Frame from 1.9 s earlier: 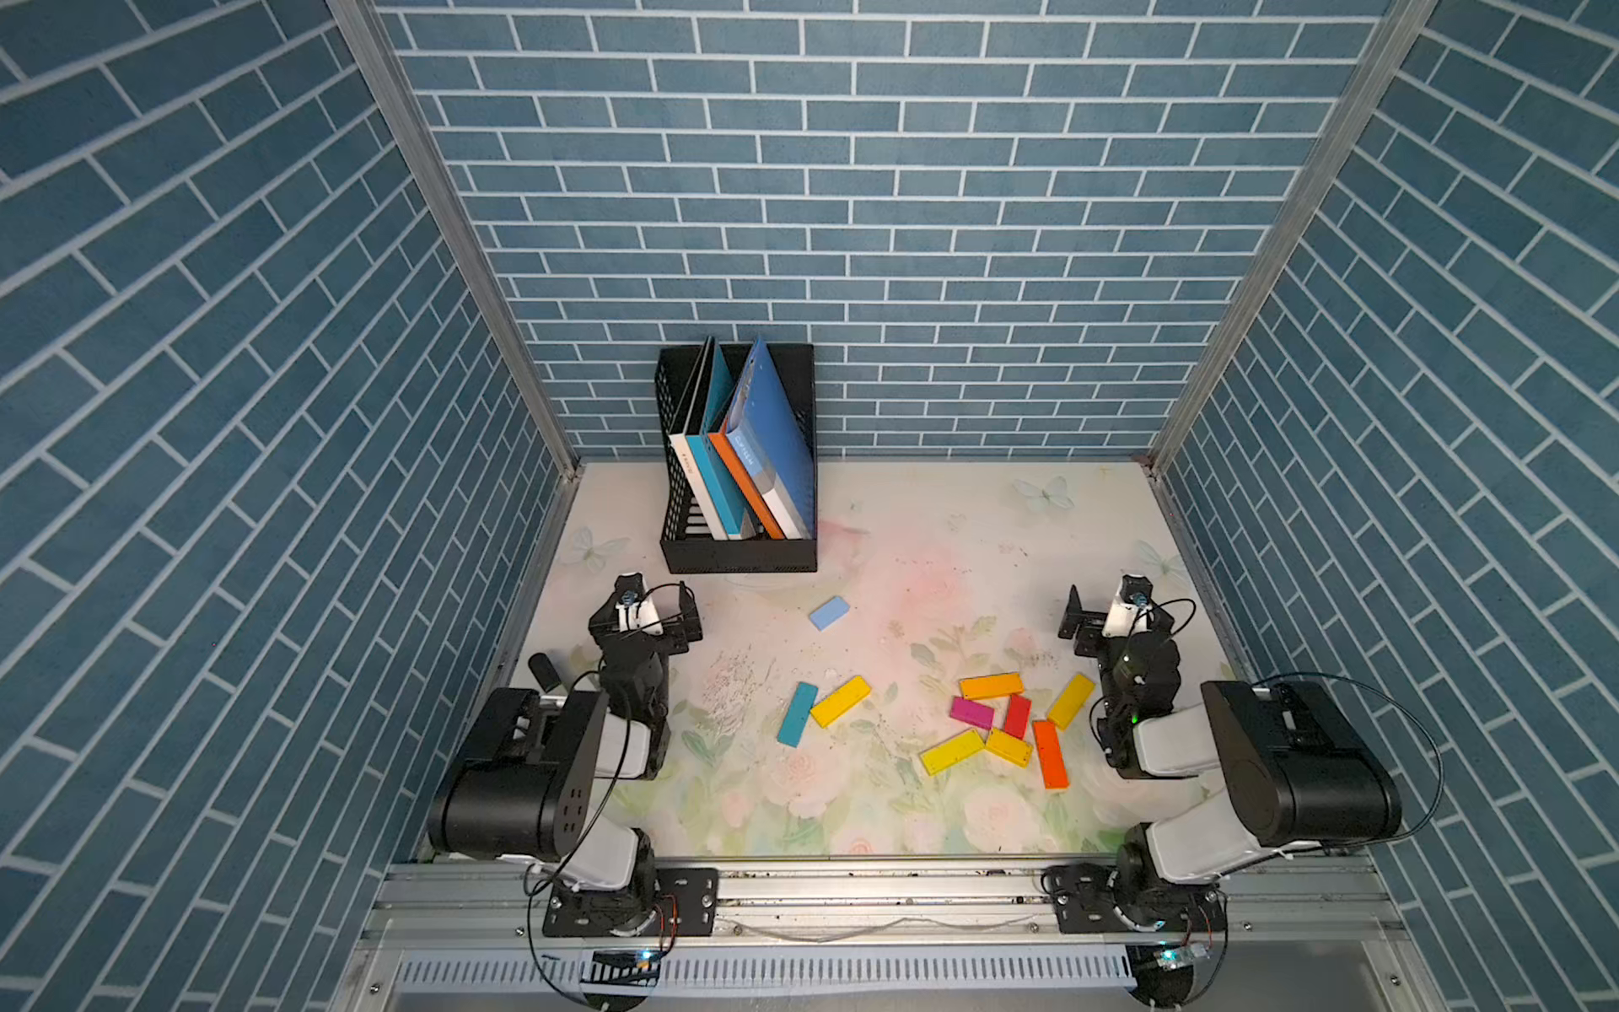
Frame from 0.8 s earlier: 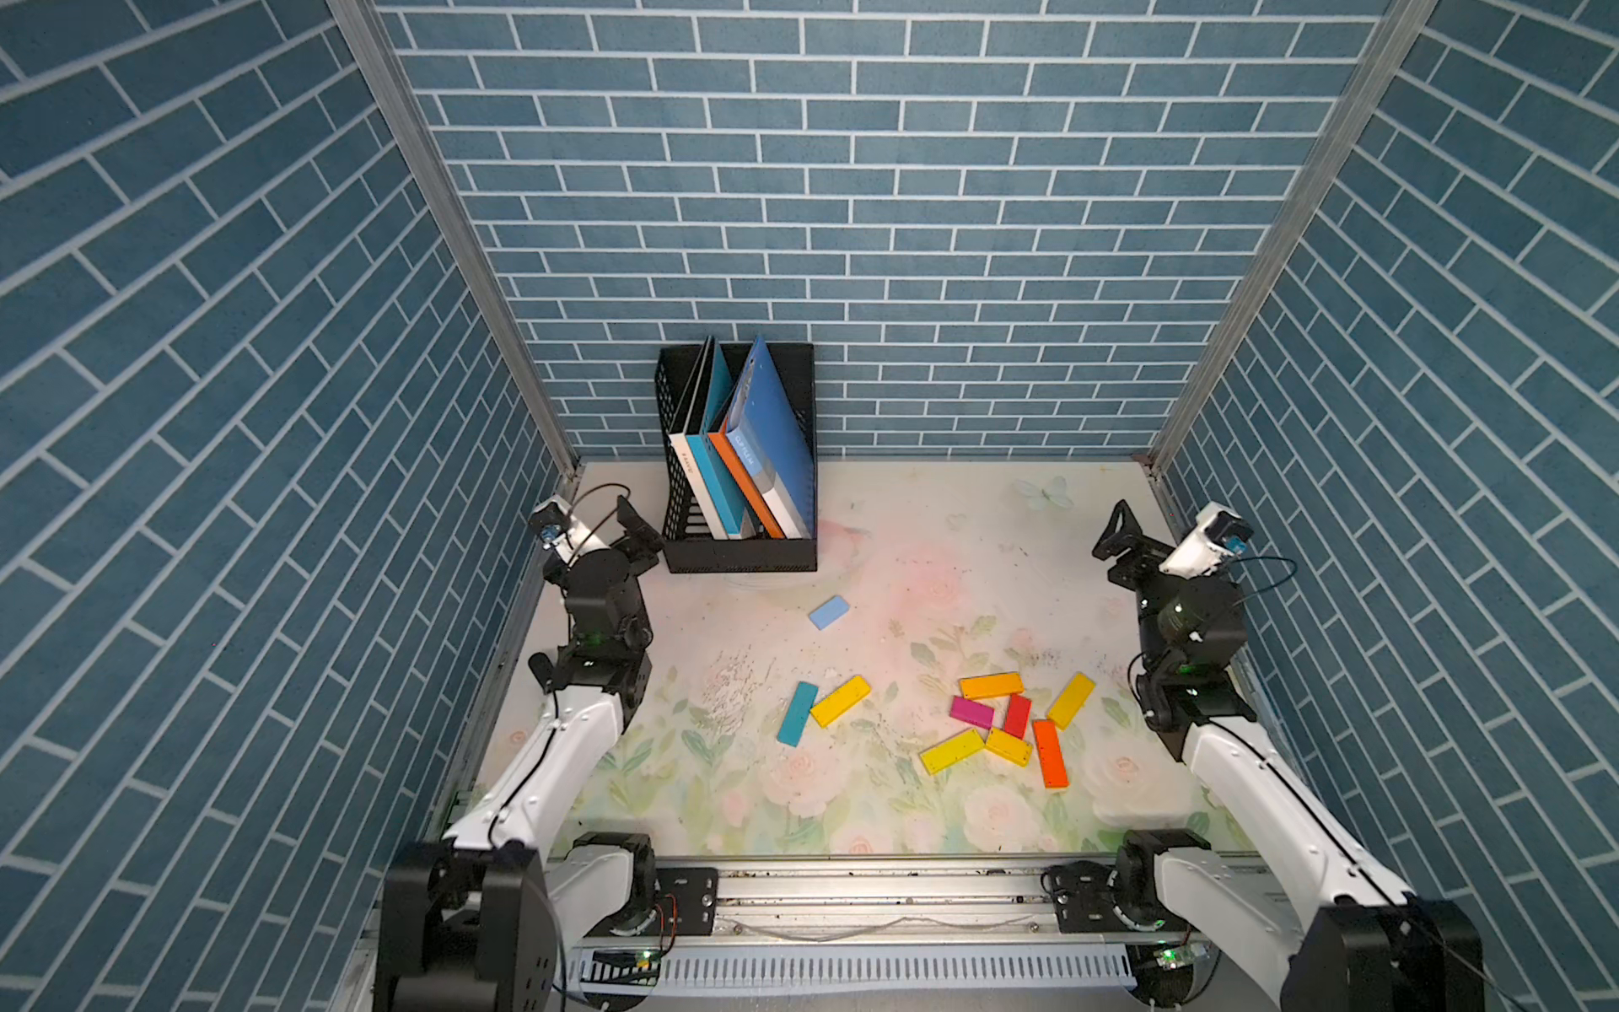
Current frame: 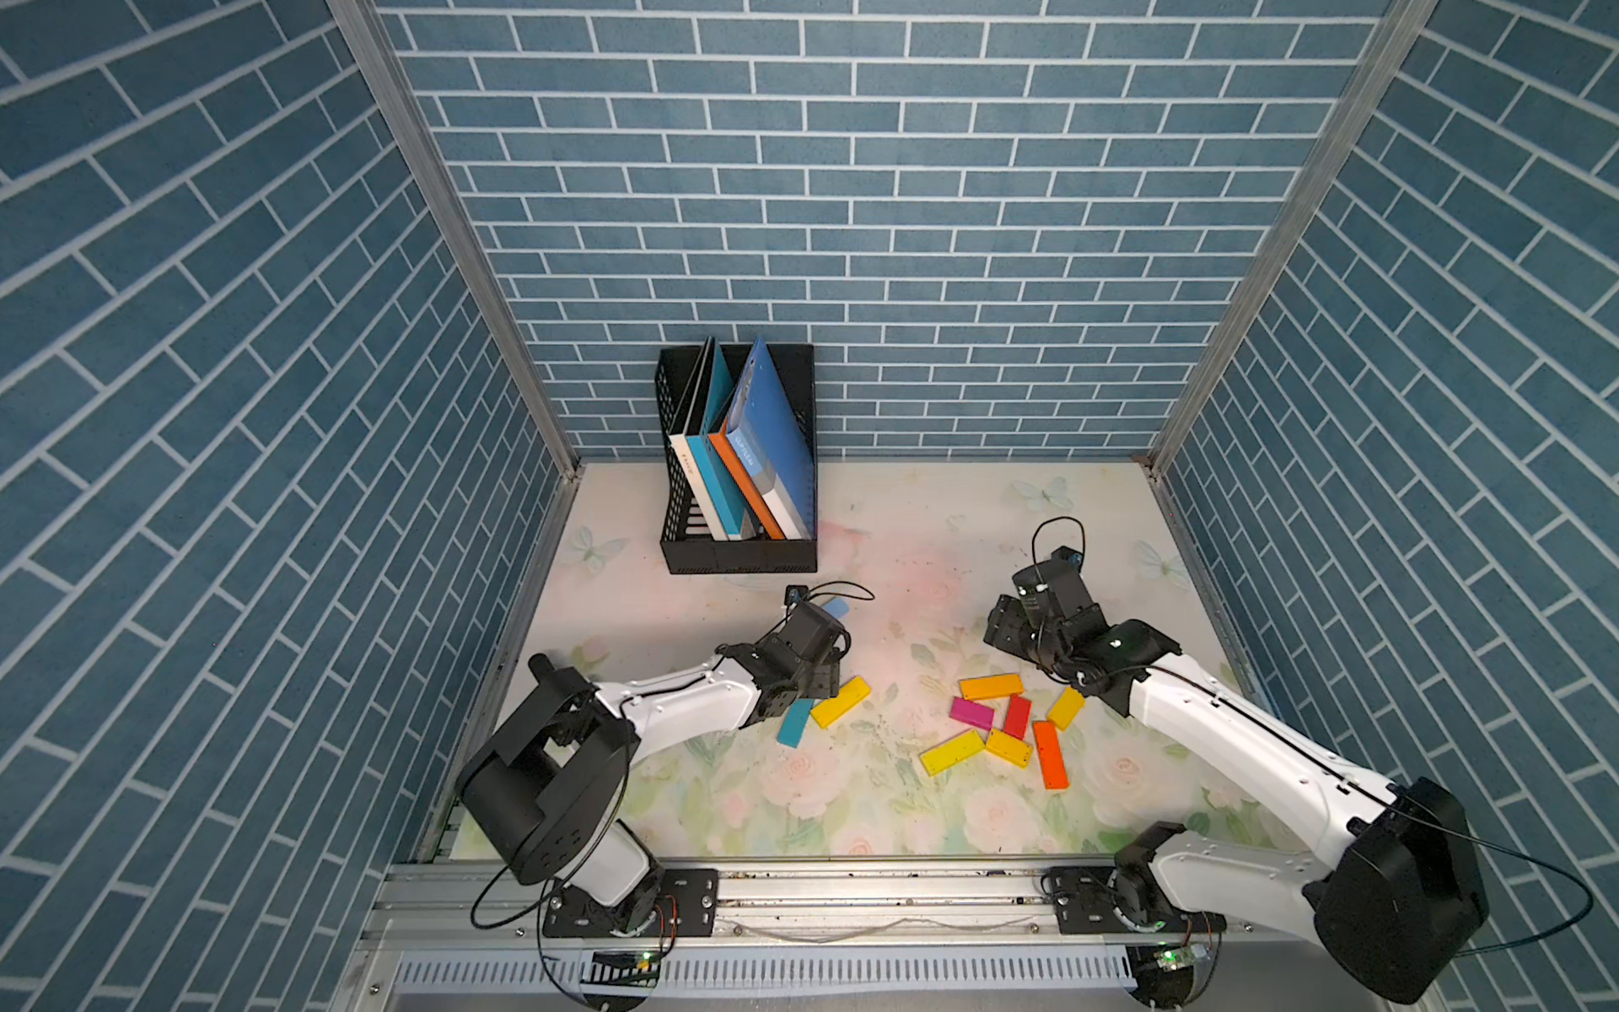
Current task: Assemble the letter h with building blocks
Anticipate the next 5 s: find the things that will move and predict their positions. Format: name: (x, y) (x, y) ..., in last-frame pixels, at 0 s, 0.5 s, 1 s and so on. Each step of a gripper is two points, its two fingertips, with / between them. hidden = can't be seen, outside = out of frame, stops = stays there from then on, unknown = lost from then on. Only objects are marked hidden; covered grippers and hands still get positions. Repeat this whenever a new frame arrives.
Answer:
teal long block: (797, 713) (794, 724) (813, 720) (848, 717) (844, 684) (832, 664) stops
yellow long block: (840, 701) (845, 703) (848, 706) (873, 711) (893, 713) stops
robot's left gripper: (786, 663)/(830, 665) (783, 695)/(823, 699) (792, 699)/(811, 701) (859, 694)/(878, 696) (837, 655)/(855, 654) (819, 639)/(855, 638) (809, 620)/(854, 617) (693, 604)/(738, 582) (667, 627)/(711, 600) (680, 646)/(721, 623) (686, 652)/(727, 630)
robot's right gripper: (992, 615)/(1035, 631) (988, 620)/(1026, 633) (992, 620)/(1027, 632) (997, 620)/(1032, 632) (997, 626)/(1032, 637) (985, 626)/(1024, 637) (962, 618)/(1005, 628) (848, 611)/(900, 600) (812, 603)/(855, 582) (799, 624)/(839, 599) (801, 623)/(846, 597)

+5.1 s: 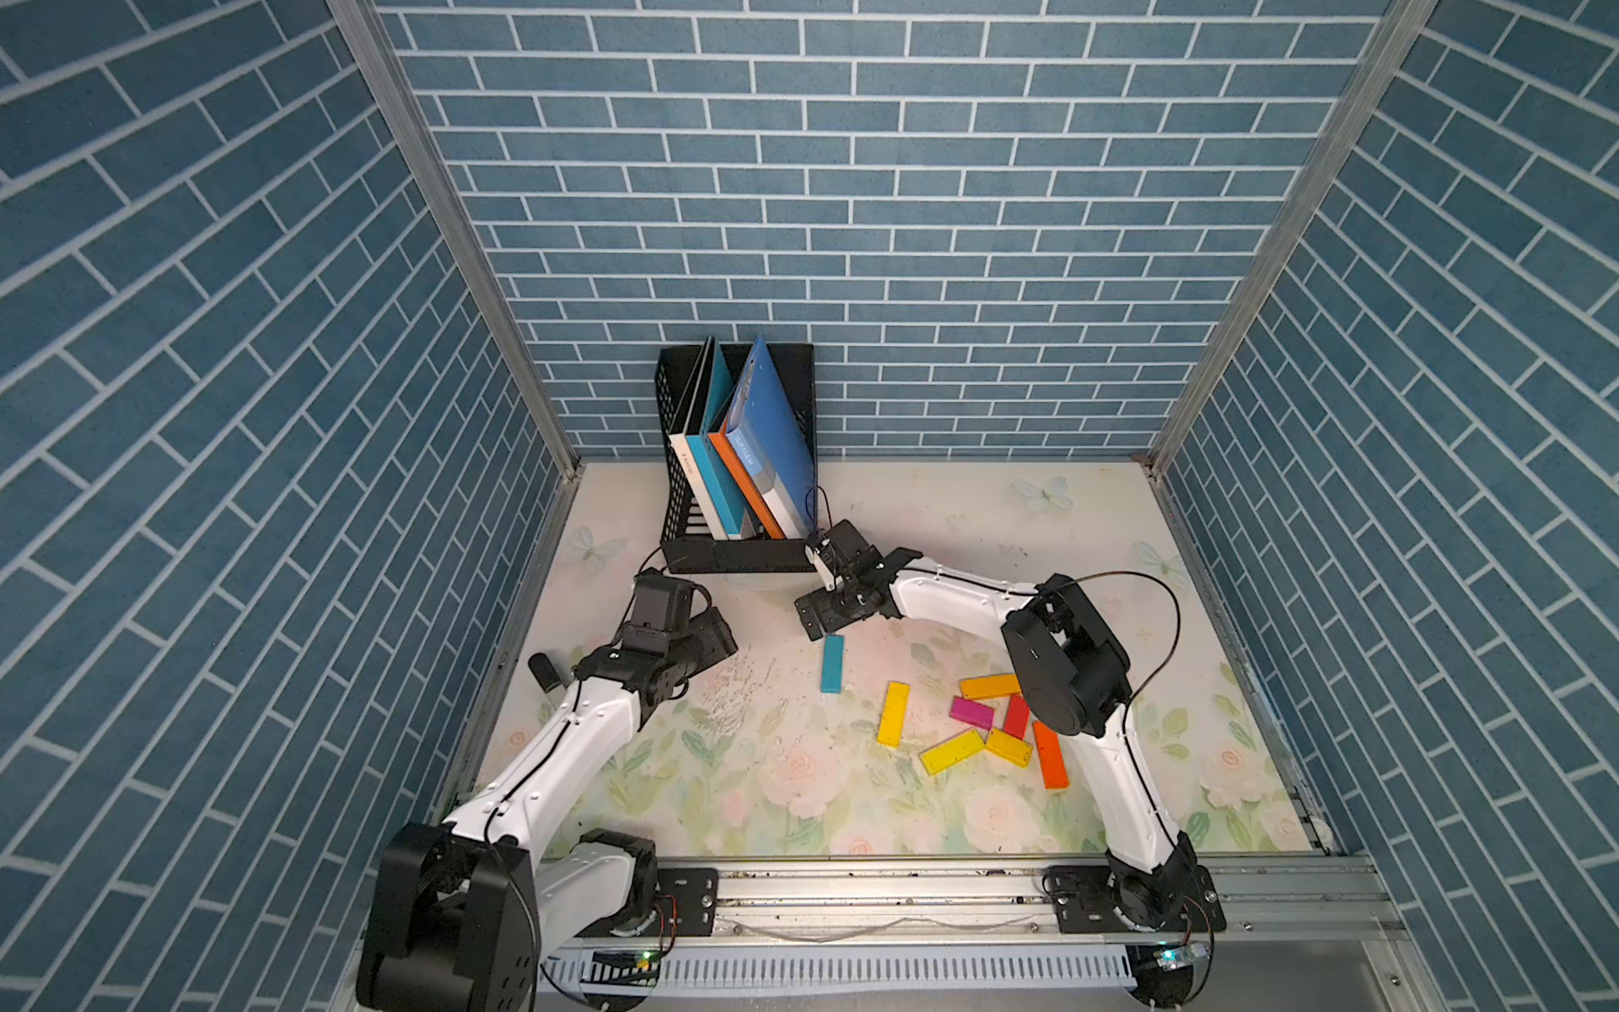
robot's right gripper: (801, 622)/(848, 599) (800, 627)/(848, 619) (780, 617)/(822, 612) (792, 607)/(835, 597) (803, 611)/(820, 607) (798, 592)/(812, 589) (800, 691)/(815, 684) (818, 722)/(834, 714) (829, 706)/(845, 700) (824, 713)/(839, 706) (856, 730)/(891, 714)

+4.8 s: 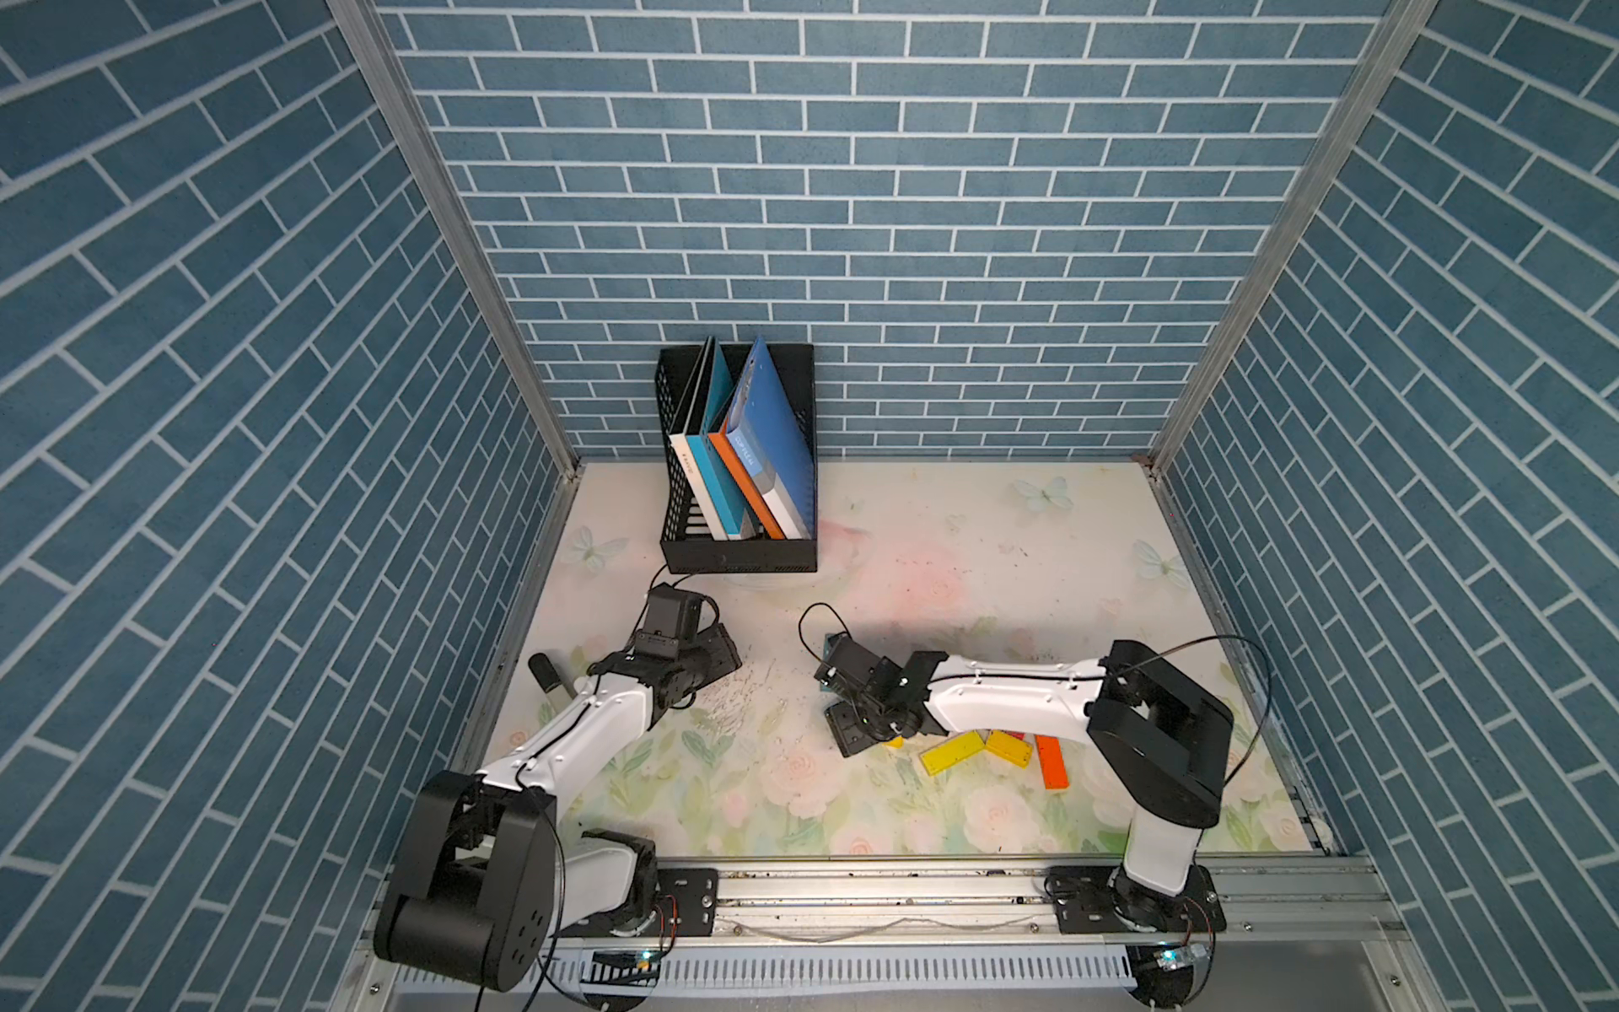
robot's right gripper: (836, 731)/(872, 713) (844, 720)/(892, 707) (817, 692)/(874, 695) (829, 708)/(883, 713) (836, 726)/(885, 728) (832, 724)/(871, 723) (822, 701)/(859, 703) stops

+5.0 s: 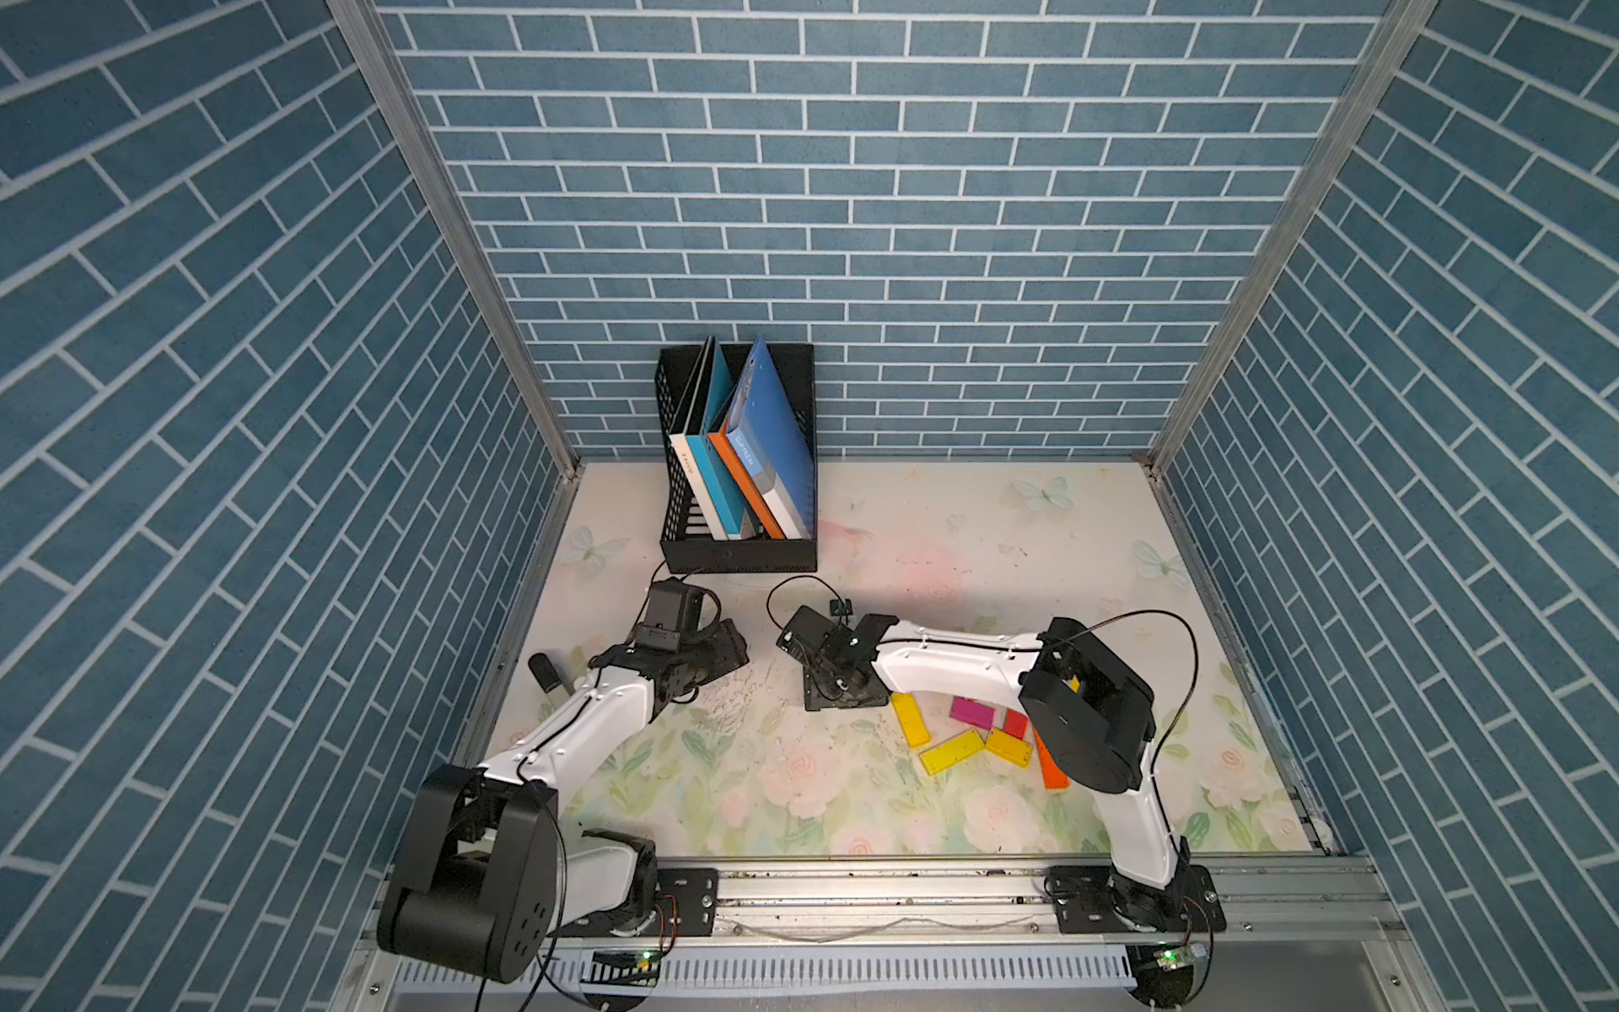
yellow long block: (911, 713) (911, 713) (911, 713) (911, 713) (911, 713) (911, 713) (911, 713) hidden (951, 693) stops
robot's right gripper: (817, 691)/(861, 688) (823, 690)/(859, 687) (810, 687)/(866, 683) (908, 671)/(965, 683) (949, 702)/(1001, 721) (955, 709)/(989, 720) (861, 684)/(898, 684) (884, 723)/(920, 721) (886, 695)/(921, 692) (875, 686)/(917, 681) (869, 681)/(920, 683)

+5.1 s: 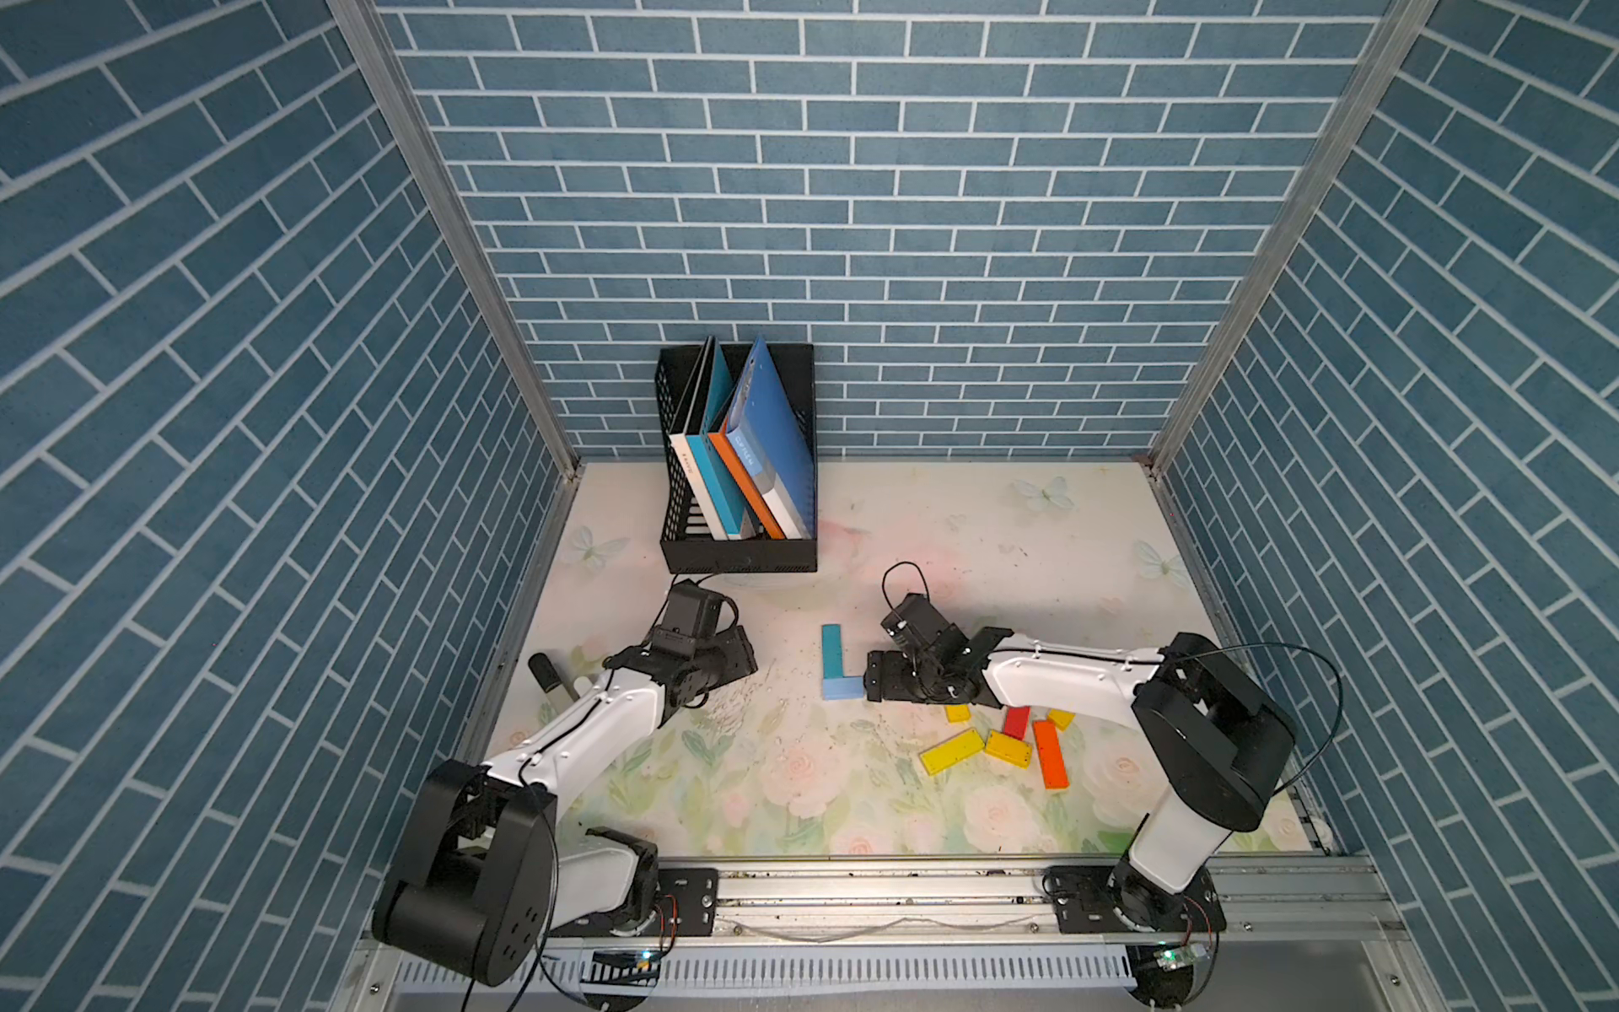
robot's right gripper: (866, 680)/(916, 683) (860, 677)/(907, 683) (865, 682)/(910, 691) (865, 676)/(912, 686) (859, 678)/(904, 686) (858, 678)/(903, 686) (858, 676)/(904, 684) (899, 658)/(940, 664) (933, 706)/(968, 709) (943, 699)/(960, 699) (867, 718)/(885, 715)

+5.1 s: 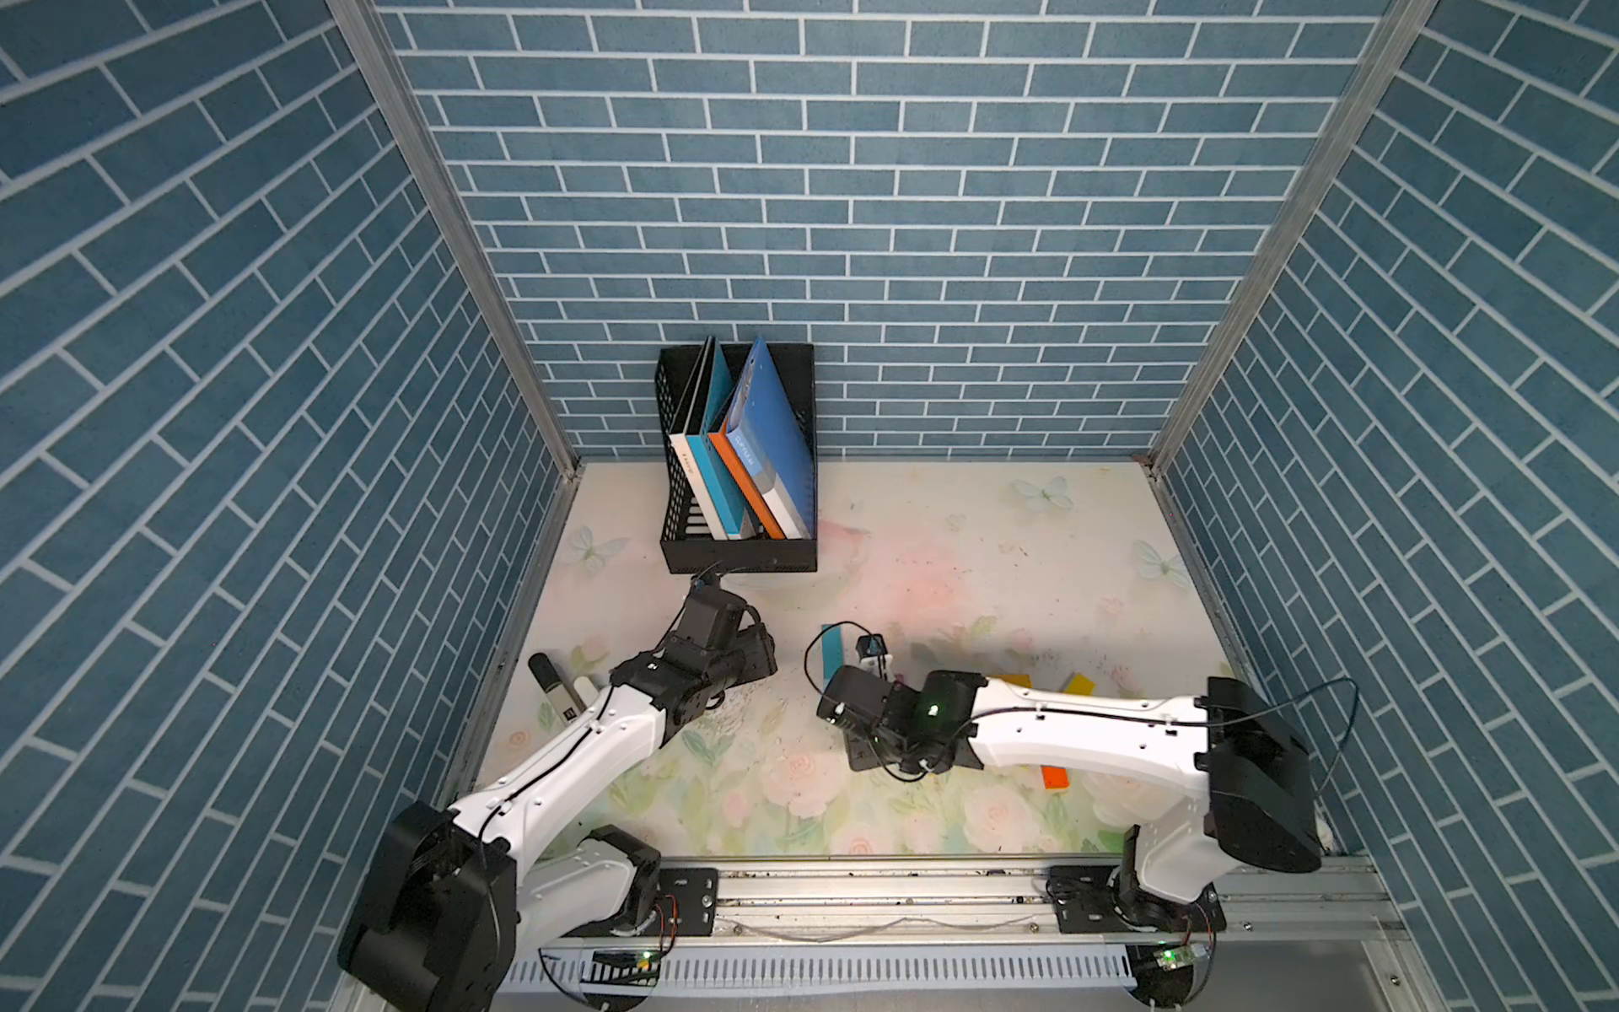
yellow long block: hidden (883, 754) (853, 736) (846, 733) stops
yellow long block: hidden (951, 751) (951, 751) (951, 751) (951, 751) (951, 751) (951, 751) (945, 746) (917, 741) (906, 739) (903, 736)
robot's right gripper: (859, 733)/(877, 729) (863, 754)/(887, 752) (840, 738)/(857, 736) (829, 735)/(851, 734) (825, 732)/(844, 731) (823, 719)/(865, 718) (938, 744)/(981, 758) (935, 734)/(961, 745) (898, 731)/(915, 731) stops

